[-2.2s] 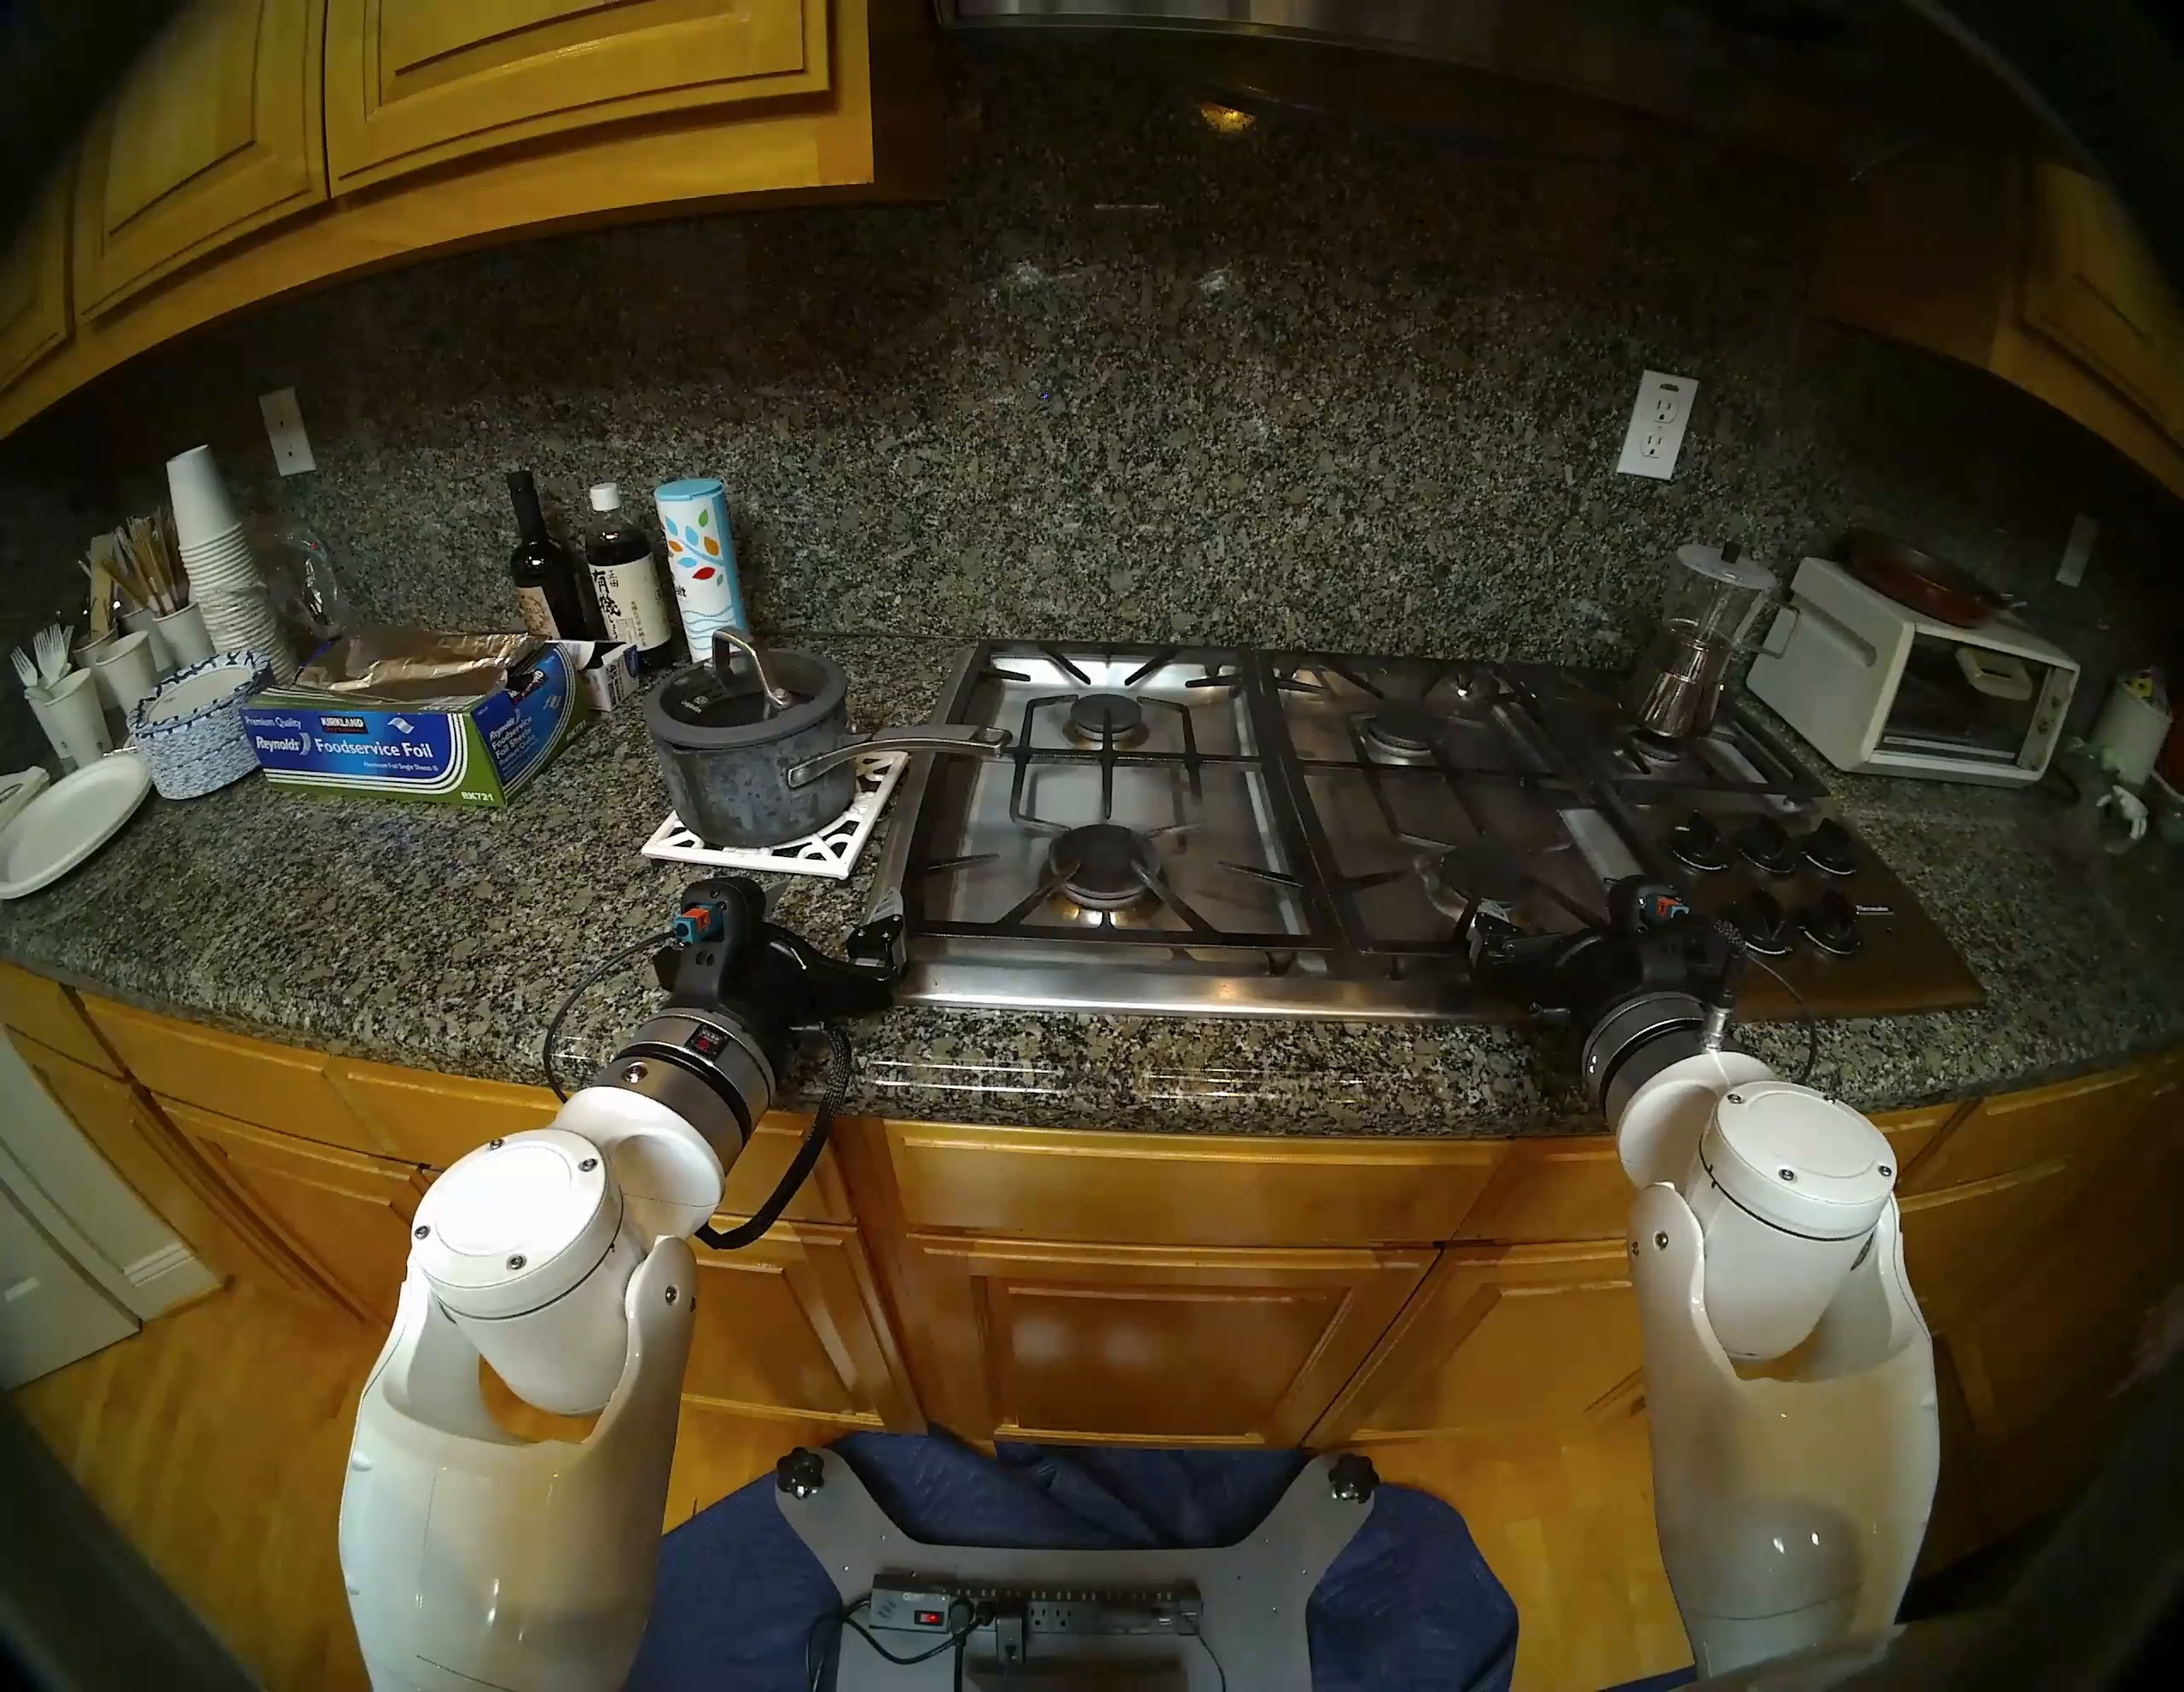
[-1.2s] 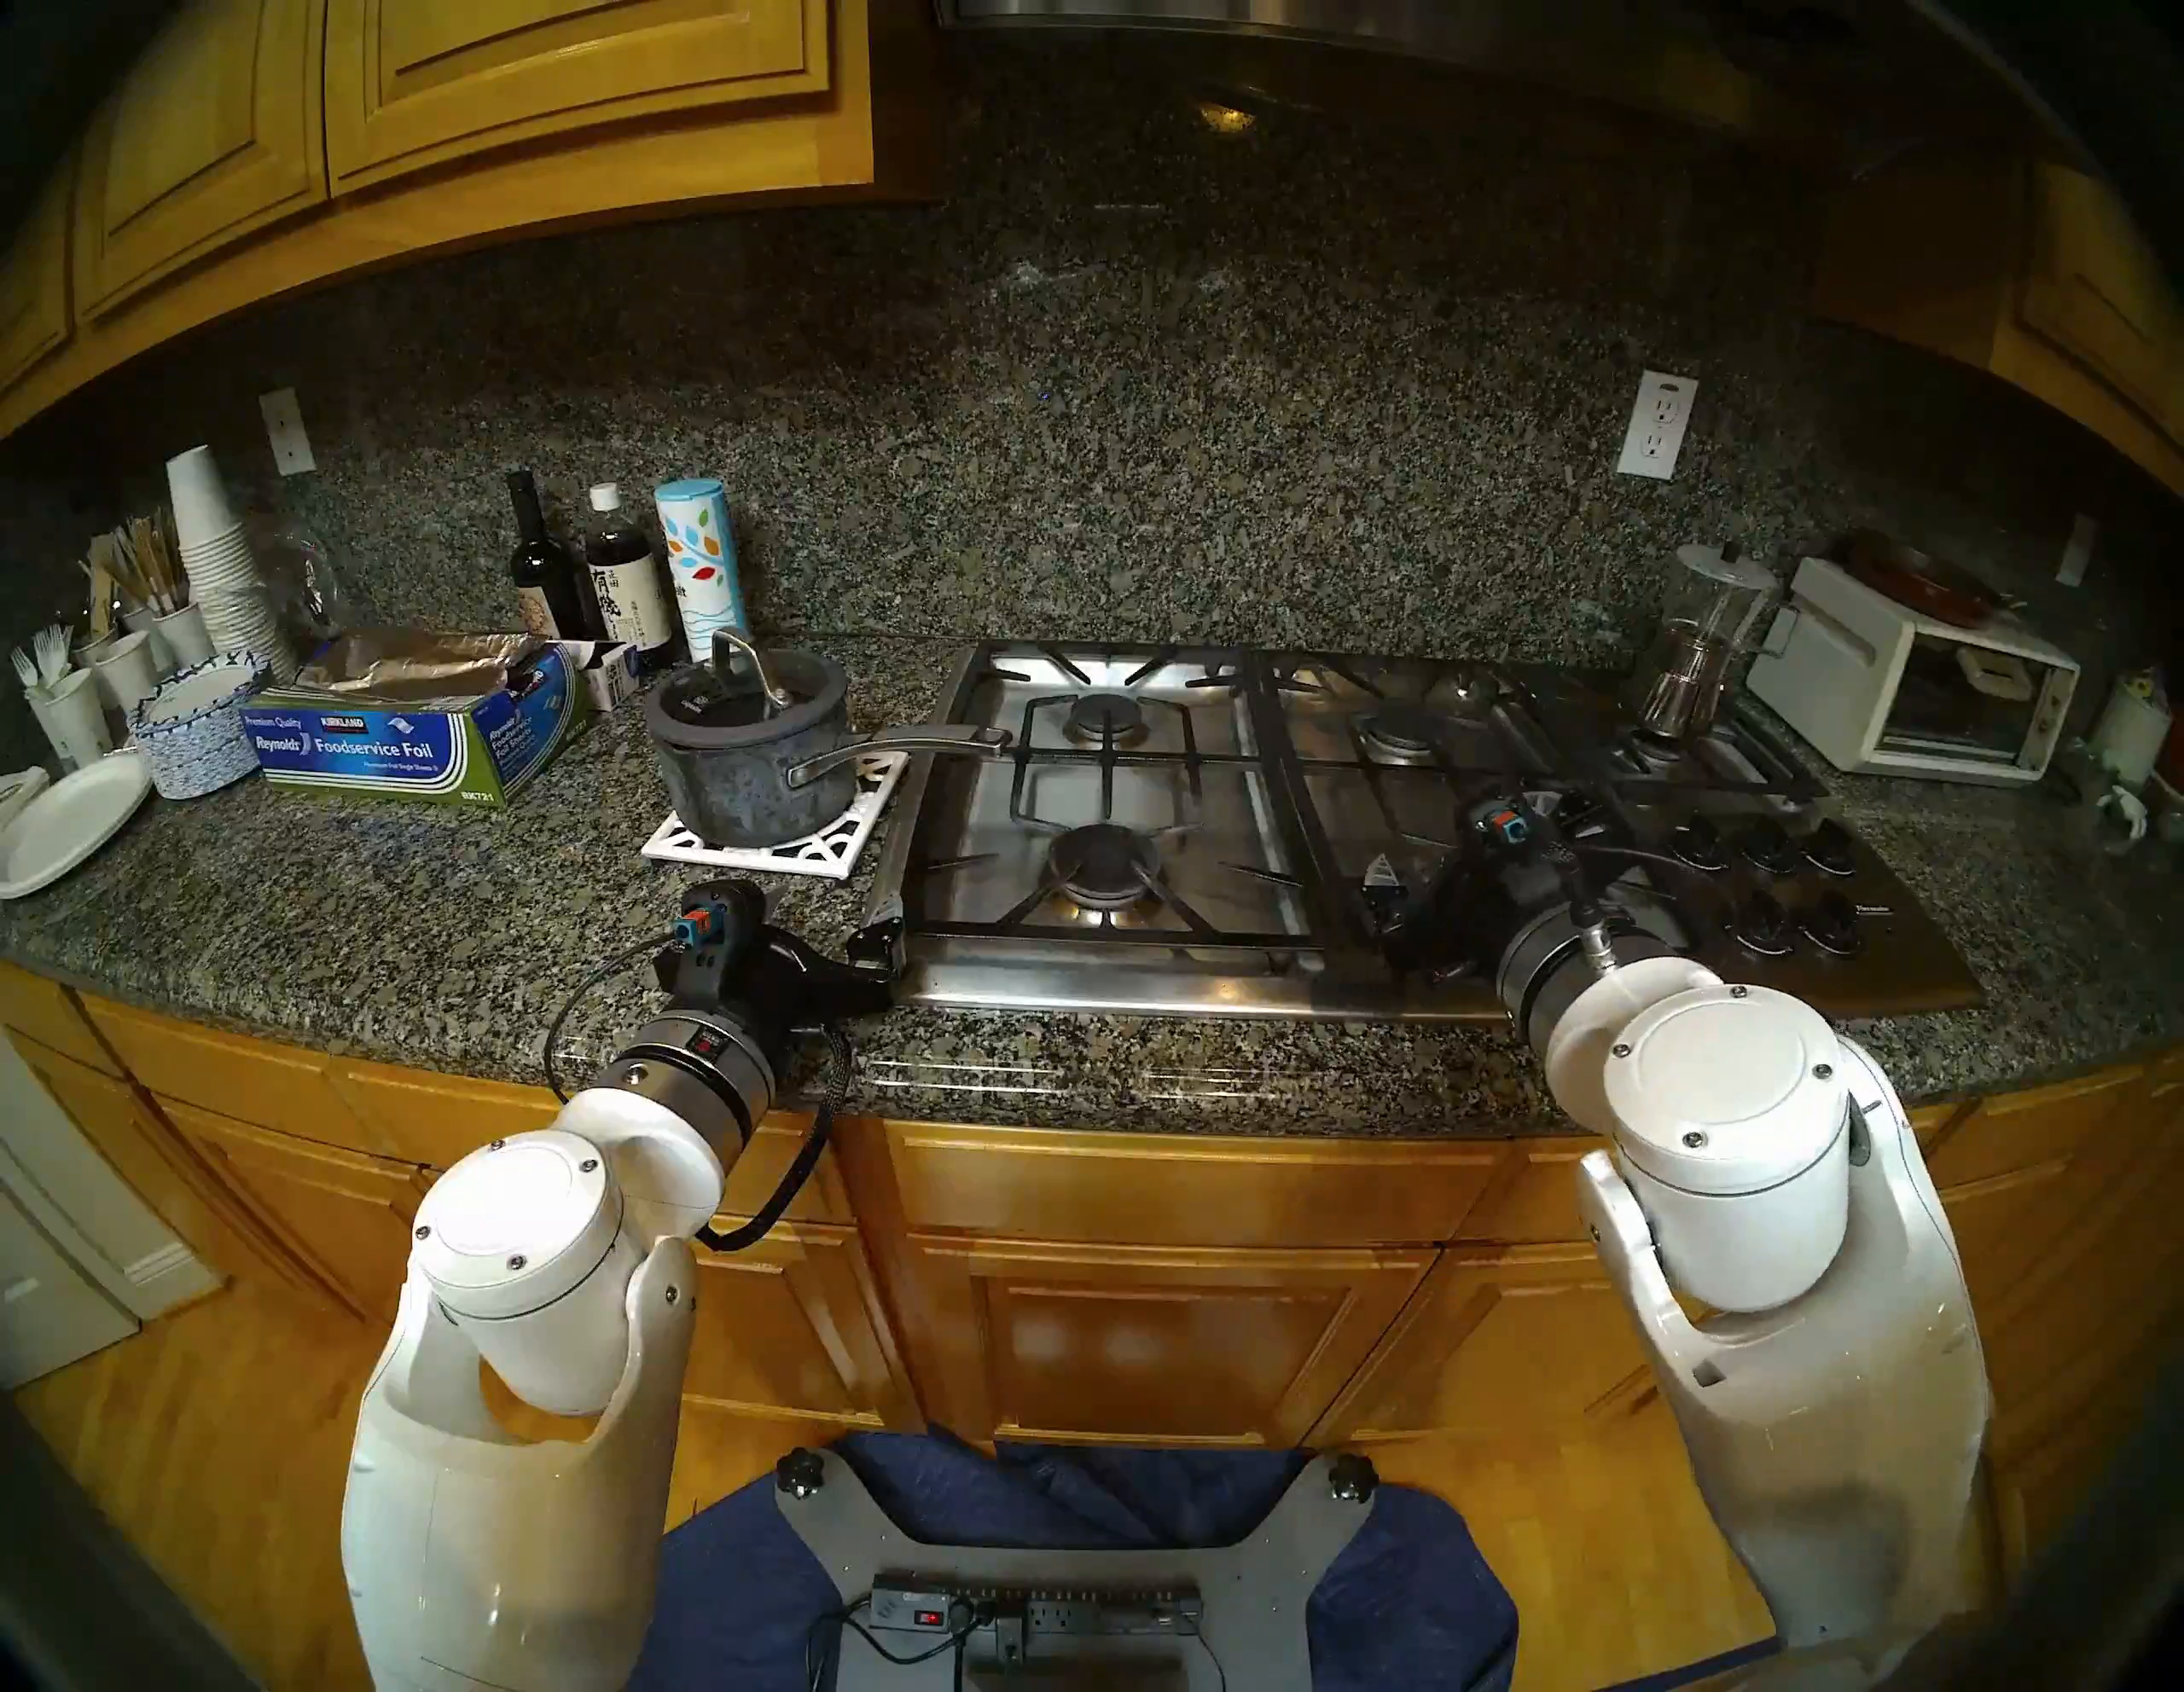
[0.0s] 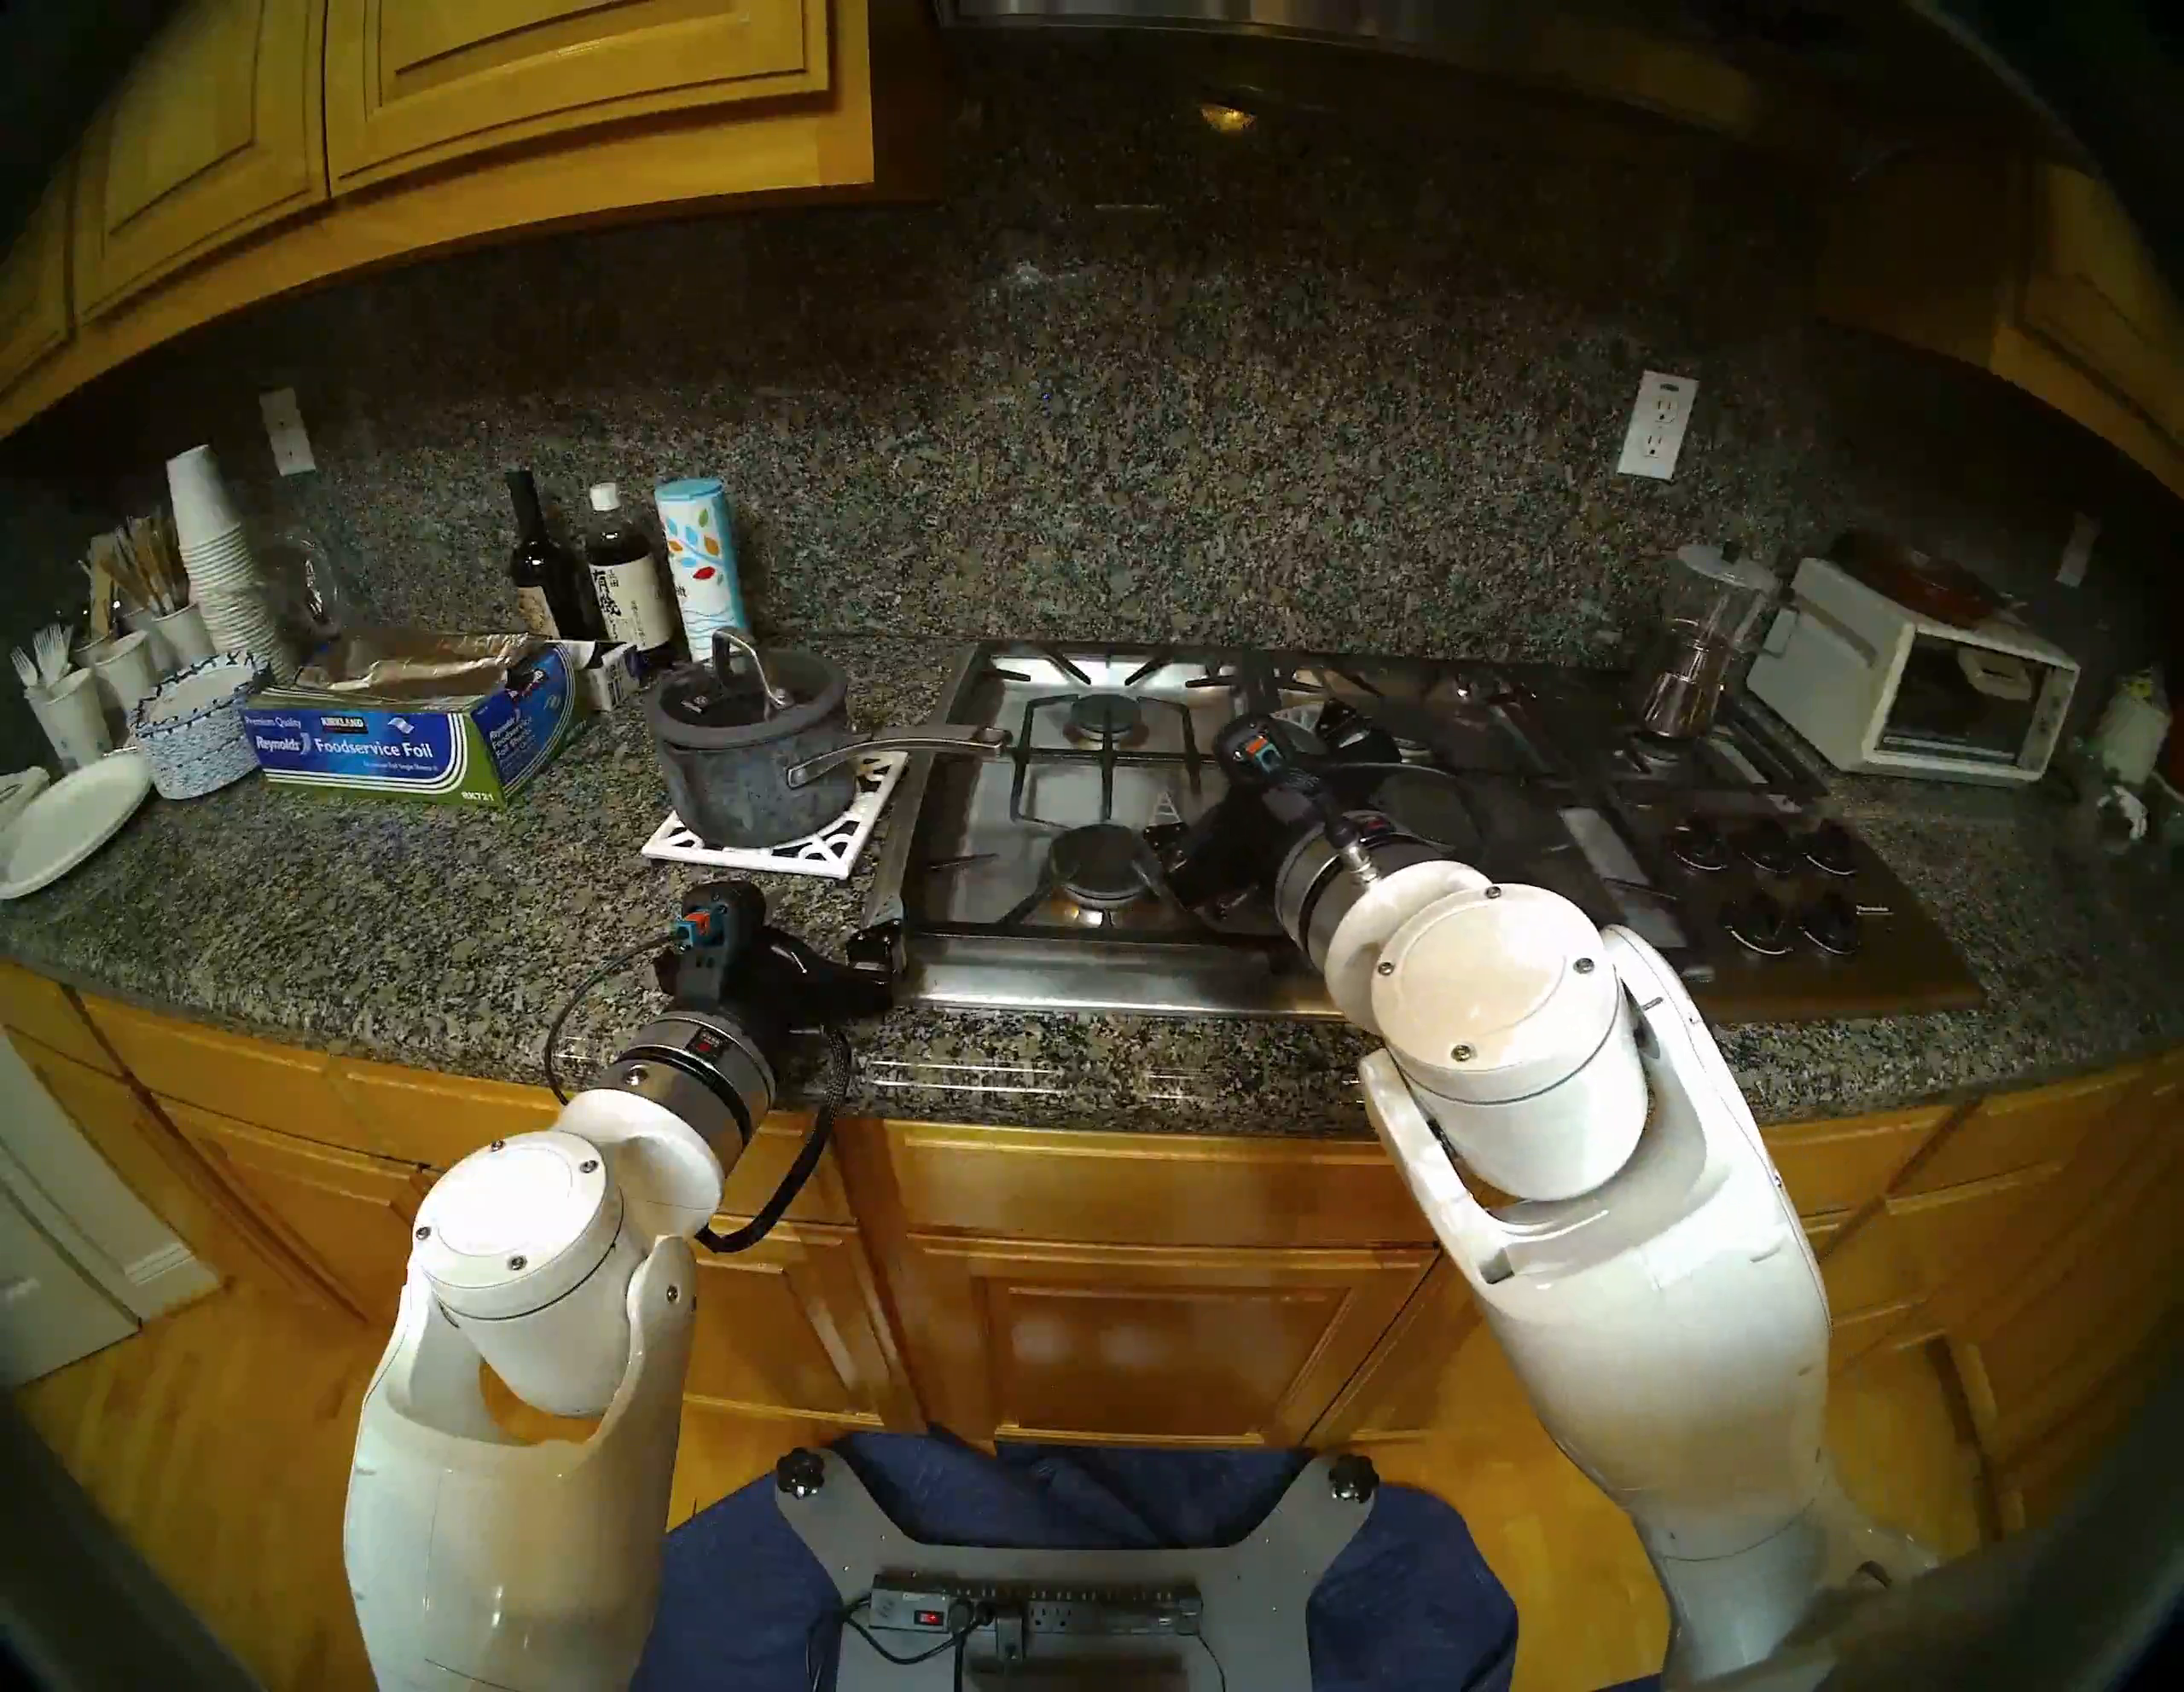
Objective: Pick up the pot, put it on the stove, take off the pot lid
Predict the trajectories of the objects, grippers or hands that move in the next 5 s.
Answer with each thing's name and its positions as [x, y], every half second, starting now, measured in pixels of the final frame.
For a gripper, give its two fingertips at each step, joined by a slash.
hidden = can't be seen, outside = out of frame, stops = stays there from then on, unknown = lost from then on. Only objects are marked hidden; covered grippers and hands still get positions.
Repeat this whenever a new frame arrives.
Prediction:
robot's right gripper: [1302, 743]/[1196, 816] [1214, 734]/[1121, 814] [1140, 708]/[1064, 804] [1077, 707]/[1016, 806] [1017, 694]/[965, 796] [985, 677]/[937, 782] [982, 685]/[938, 788] [959, 672]/[917, 775] [940, 677]/[901, 779] [923, 716]/[907, 762] [921, 740]/[917, 751]

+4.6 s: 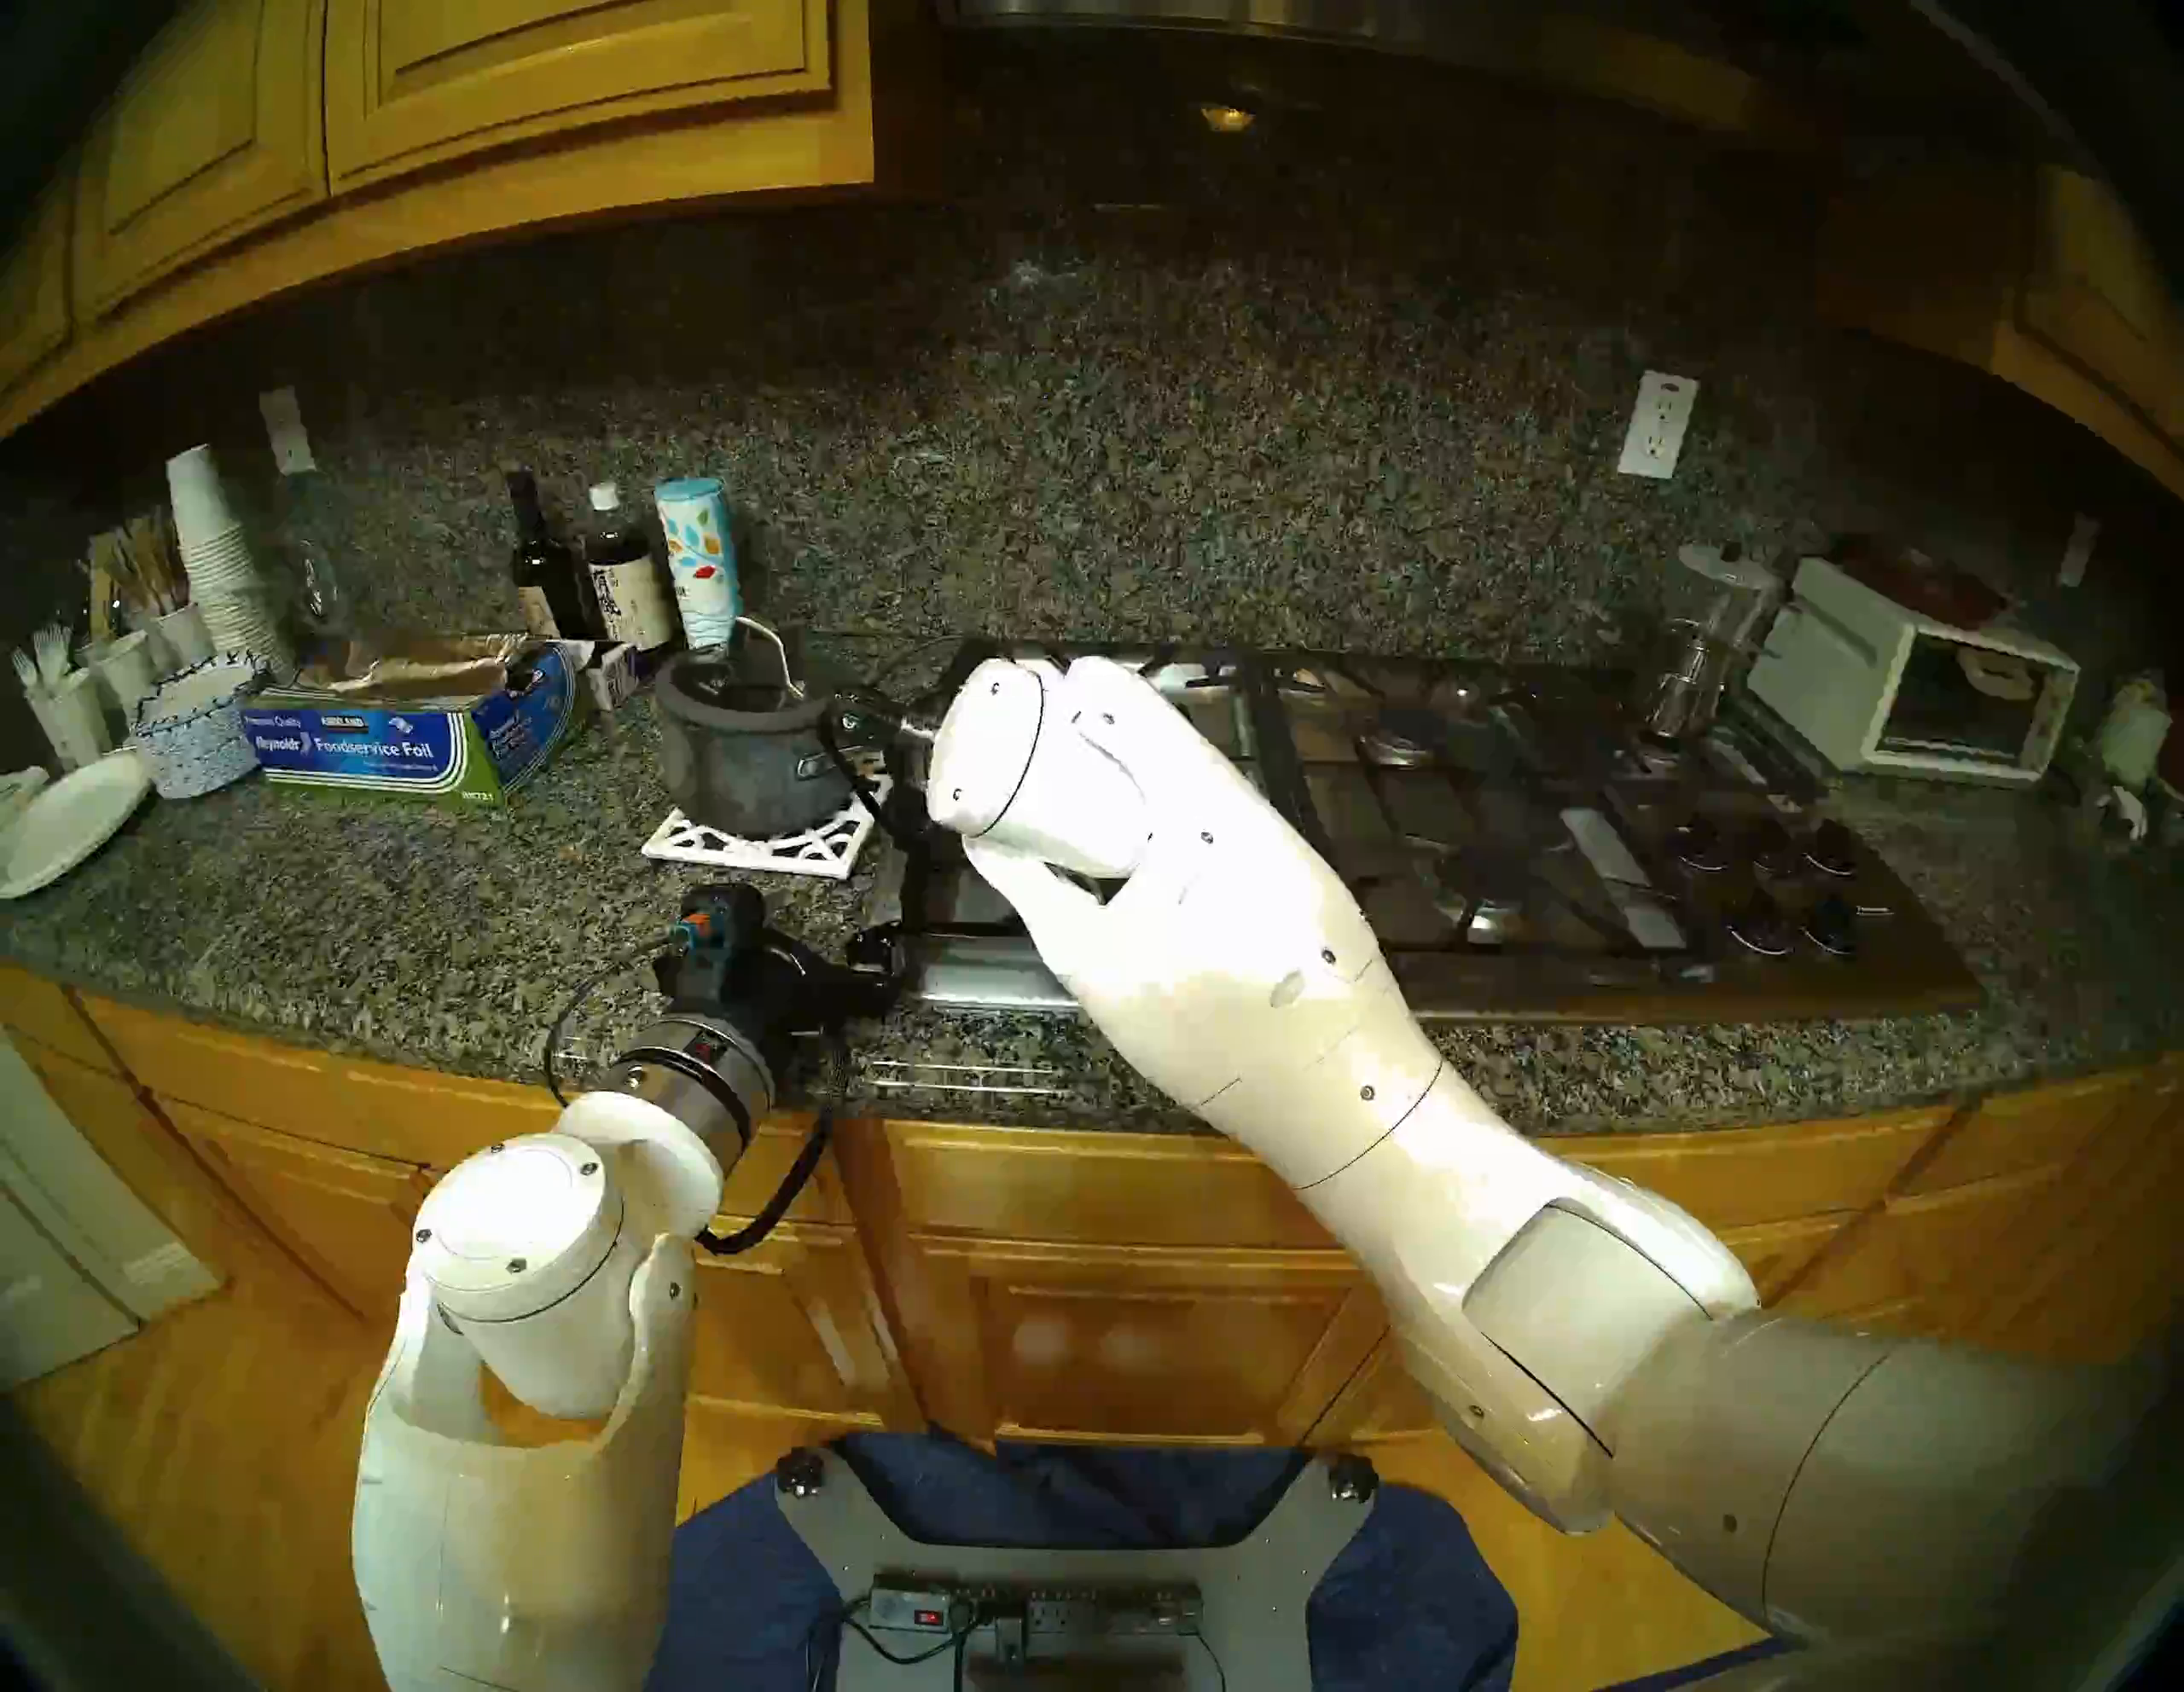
dark gray saucepan: [761, 747] [782, 749] [805, 746] [836, 726] [850, 699] [853, 645] [949, 658] [1003, 680] [1053, 706] [1083, 716] [1098, 711]
pot lid with metal handle: [751, 682] [768, 684] [790, 682] [830, 660] [847, 627] [850, 573] [949, 590] [1003, 618] [1051, 641] [1080, 647] [1094, 640]
robot's right gripper: [917, 733]/[912, 748] [925, 739]/[920, 751] [959, 724]/[954, 735] [990, 708]/[986, 719] [1003, 677]/[998, 688] [1012, 623]/[1007, 635] [1099, 641]/[1093, 653] [1156, 673]/[1150, 685] [1213, 691]/[1208, 703] [1248, 697]/[1243, 709] [1264, 684]/[1259, 697]

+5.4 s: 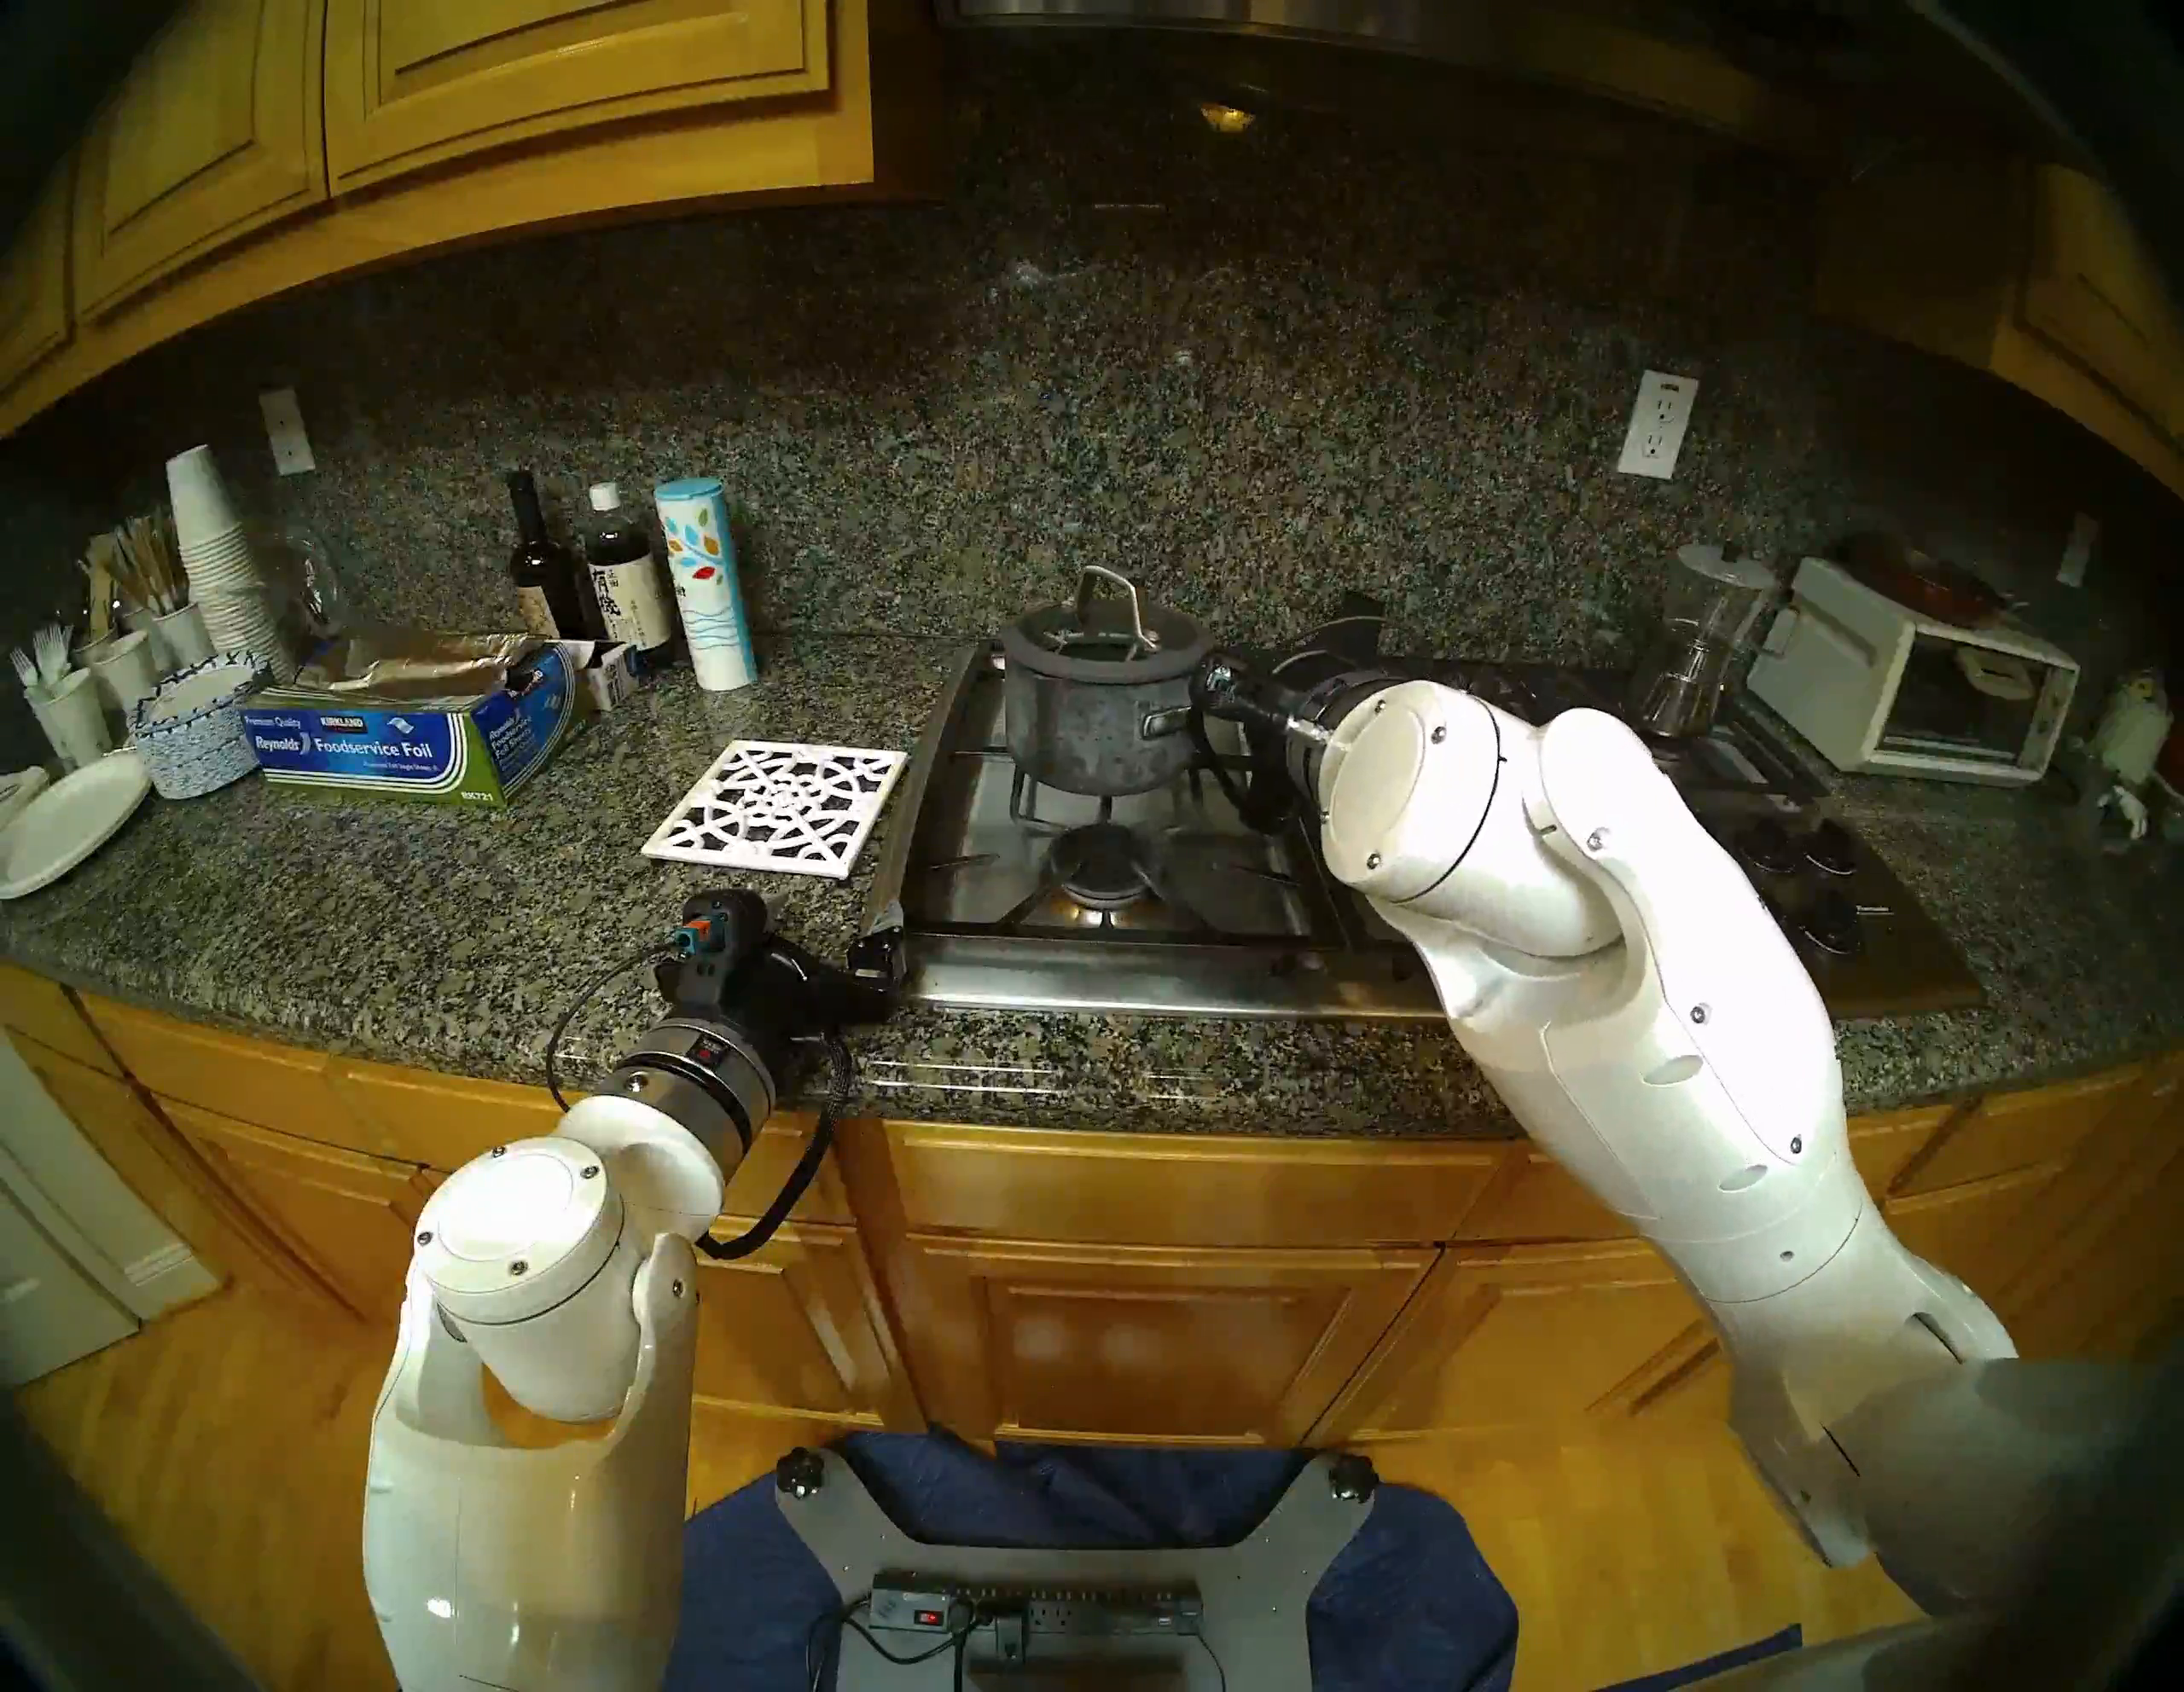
dark gray saucepan: [1109, 706] [1112, 760] [1125, 777] [1141, 785] [1157, 793] [1151, 795] stops
pot lid with metal handle: [1106, 634] [1108, 689] [1123, 707] [1140, 716] [1157, 725] [1151, 724] [1138, 721] stops
robot's right gripper: [1282, 688]/[1276, 701] [1294, 731]/[1288, 744] [1309, 792]/[1303, 805] [1372, 833]/[1366, 844] [1362, 815]/[1358, 824] [1337, 806]/[1333, 814] [1335, 801]/[1331, 810] [1367, 719]/[1307, 829] [1375, 721]/[1311, 831] [1389, 751]/[1320, 865] [1358, 752]/[1288, 866]

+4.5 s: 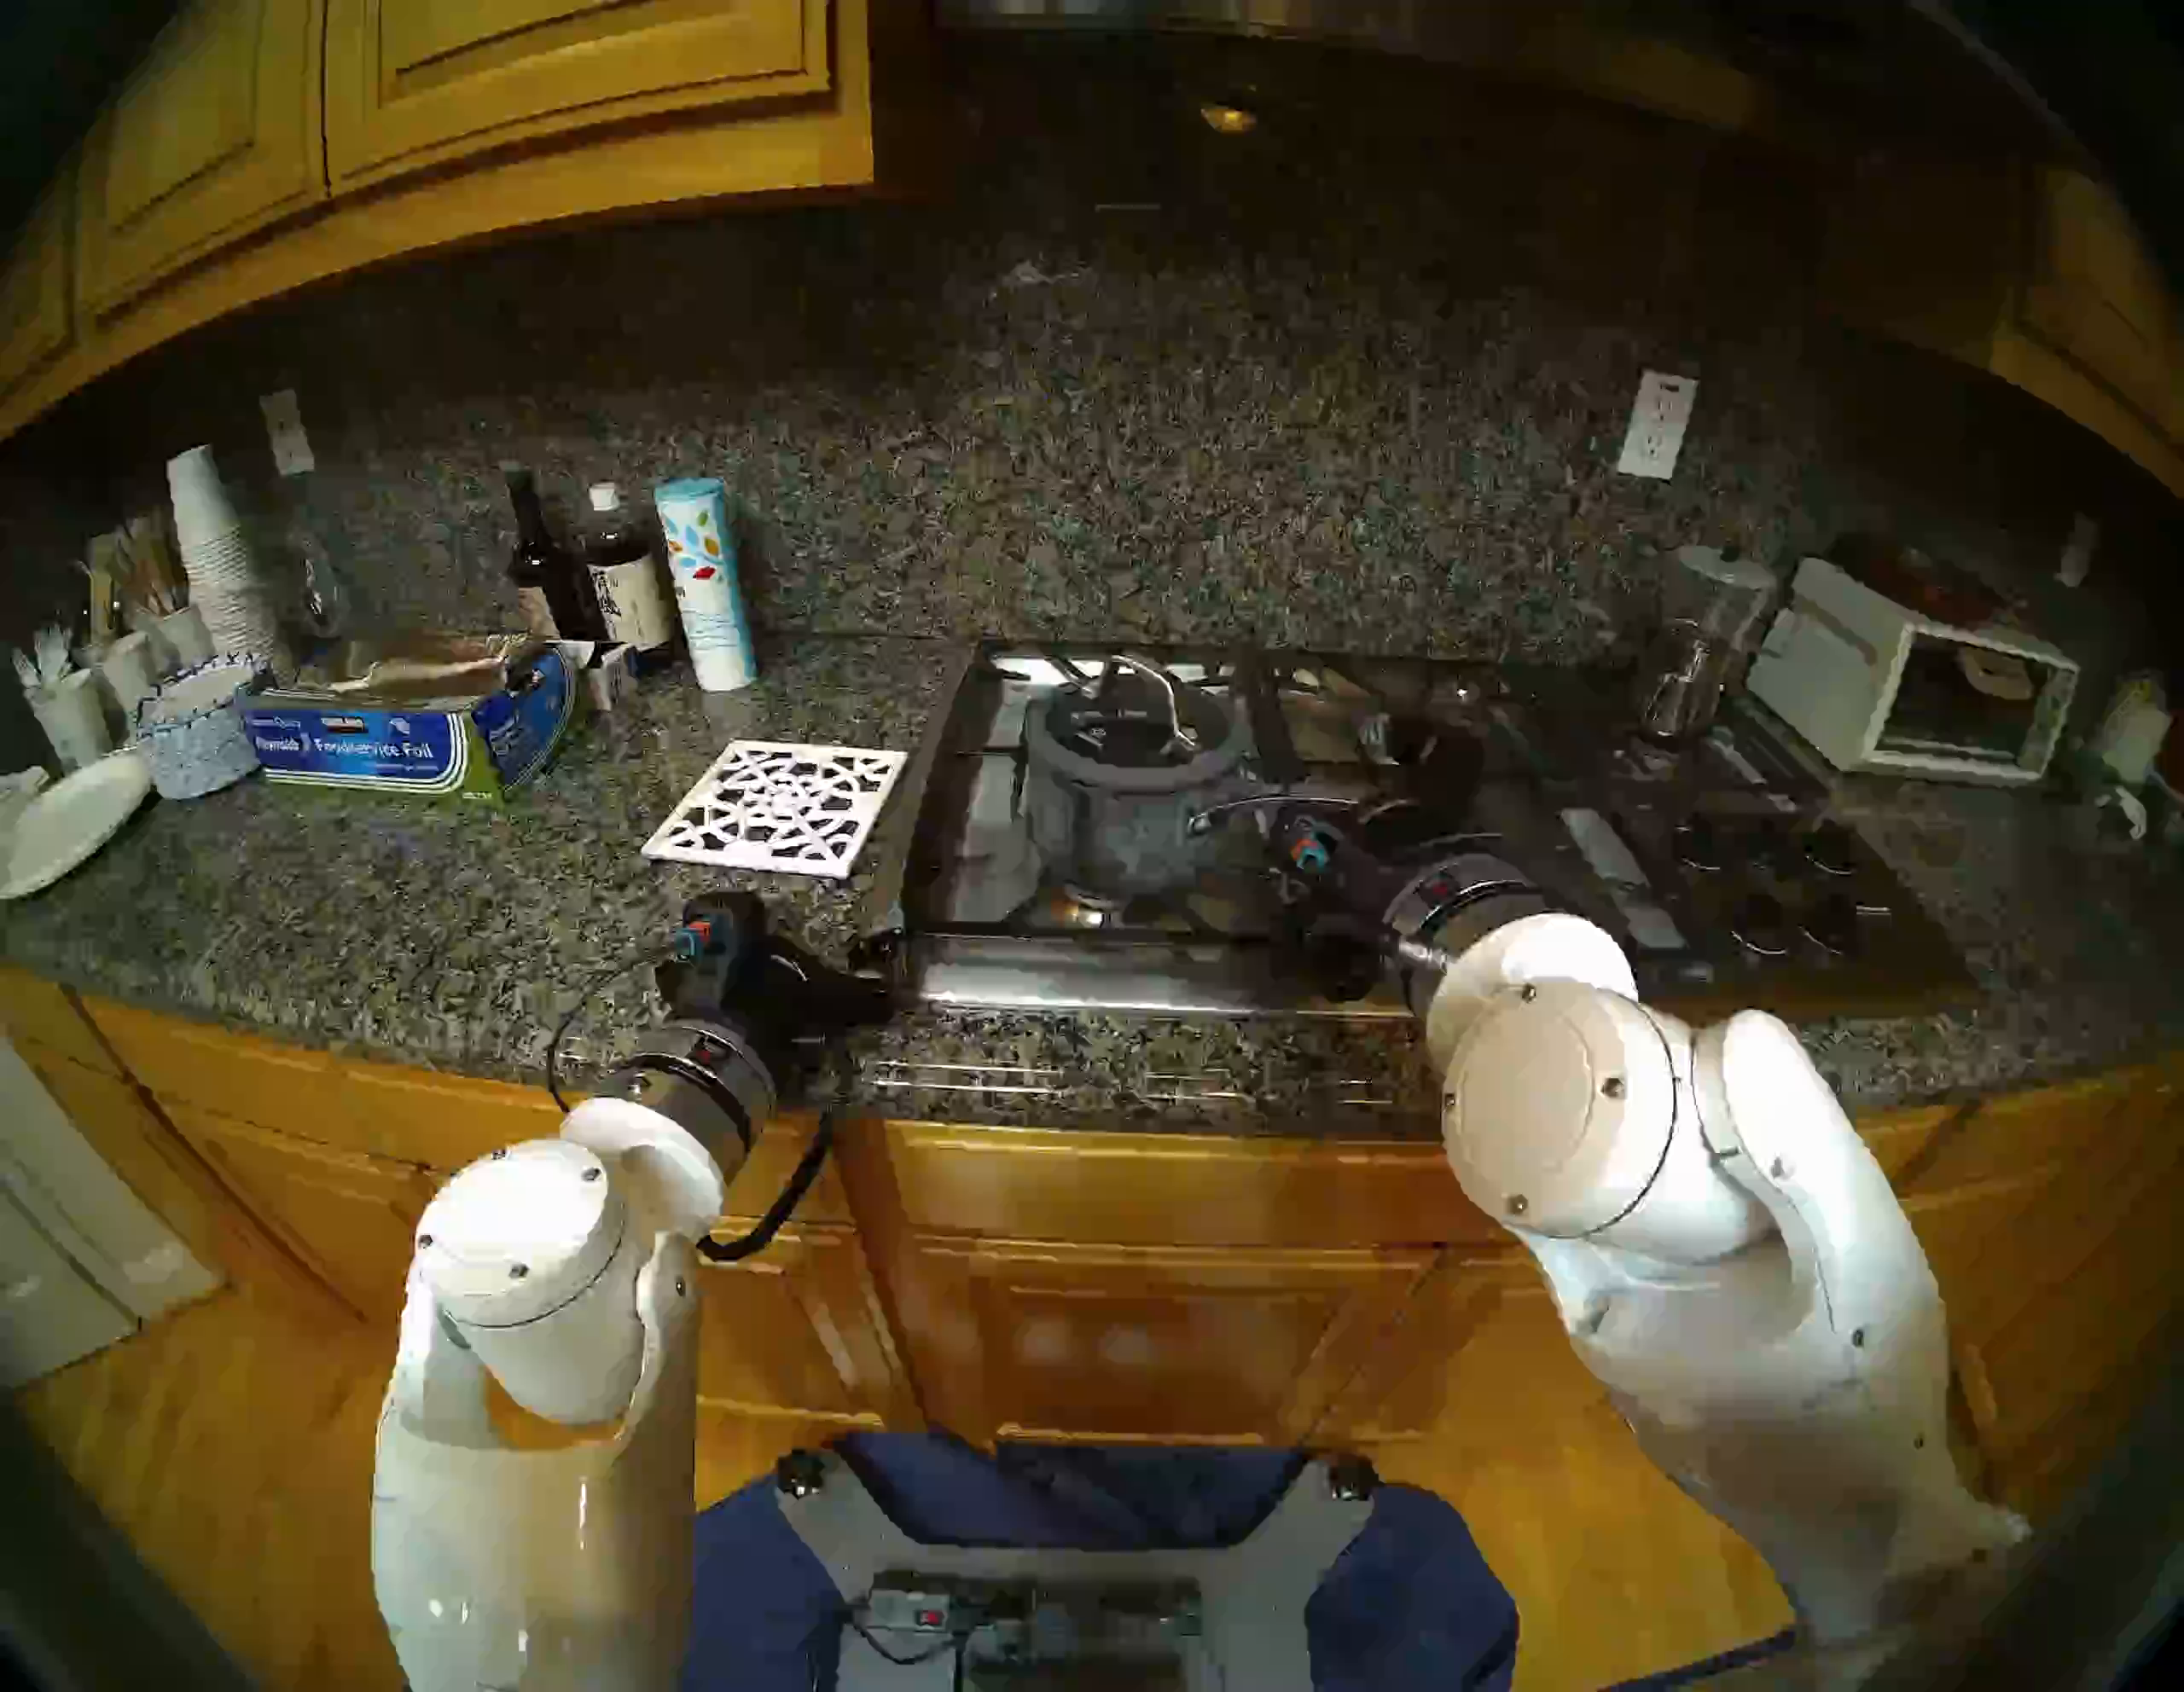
robot's left gripper: [758, 923]/[869, 931] [759, 923]/[870, 931] [759, 924]/[870, 932] [759, 925]/[870, 933] [759, 925]/[870, 934] [750, 876]/[864, 888] [737, 791]/[857, 812] [736, 695]/[860, 736] [783, 635]/[903, 703] [826, 610]/[937, 696] [836, 596]/[945, 688]

